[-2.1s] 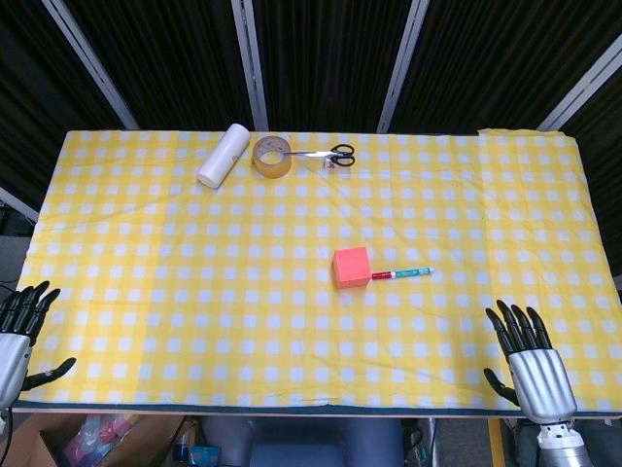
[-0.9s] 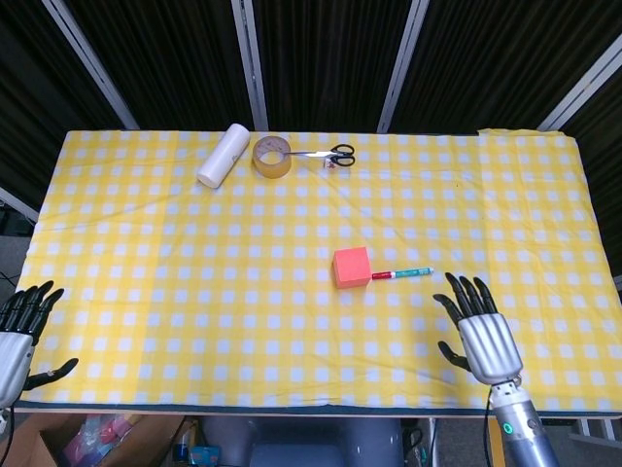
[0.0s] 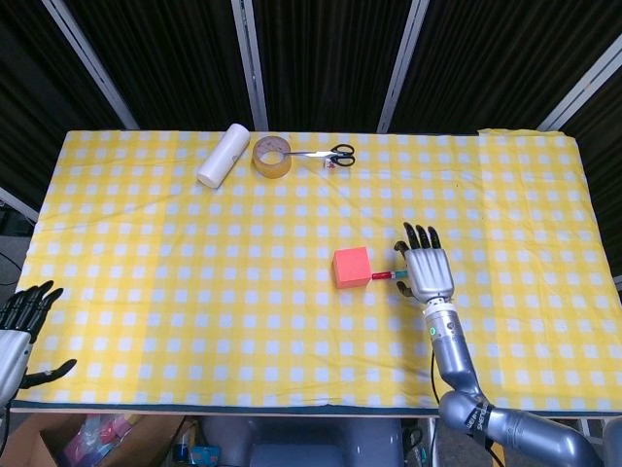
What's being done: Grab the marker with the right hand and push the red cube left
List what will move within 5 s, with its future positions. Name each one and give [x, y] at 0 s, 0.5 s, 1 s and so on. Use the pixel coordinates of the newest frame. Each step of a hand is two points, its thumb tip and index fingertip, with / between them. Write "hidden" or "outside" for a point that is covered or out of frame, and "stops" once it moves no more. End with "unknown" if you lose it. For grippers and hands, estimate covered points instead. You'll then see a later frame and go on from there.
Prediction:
red cube: [352, 268] [352, 268] [352, 268] [352, 268] [352, 268] [352, 268] [352, 268] [352, 268] [349, 268] [324, 271] [325, 271]
teal marker with red cap: [402, 273] [402, 273] [402, 273] [402, 273] [402, 270] [401, 266] [405, 258] [411, 261] [401, 264] [373, 270] [388, 272]
right robot hand: [398, 282]/[396, 248] [401, 278]/[399, 250] [401, 275]/[400, 250] [403, 272]/[402, 257] [402, 268]/[402, 262] [401, 266]/[401, 260] [405, 261]/[406, 255] [411, 264]/[412, 257] [401, 266]/[402, 260] [373, 271]/[373, 265] [388, 273]/[389, 267]

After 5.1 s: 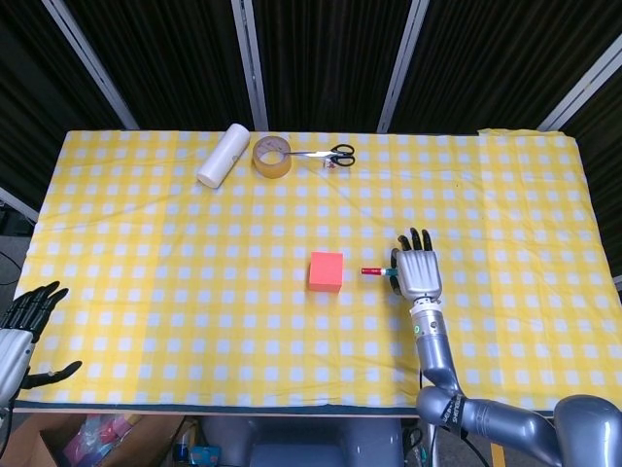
red cube: [326, 271] [320, 271] [292, 272] [294, 273] [294, 273] [274, 274] [251, 274] [245, 274] stops
teal marker with red cap: [393, 272] [367, 273] [339, 275] [362, 273] [357, 275] [320, 279] [294, 284] [298, 283] [339, 272] [399, 266] [412, 270]
right robot hand: [393, 273]/[394, 268] [367, 275]/[367, 270] [340, 276]/[340, 270] [362, 275]/[363, 270] [357, 277]/[358, 271] [321, 281]/[321, 275] [295, 285]/[294, 279] [299, 284]/[298, 278] [340, 274]/[340, 268] [401, 269]/[401, 262] [415, 276]/[415, 258]

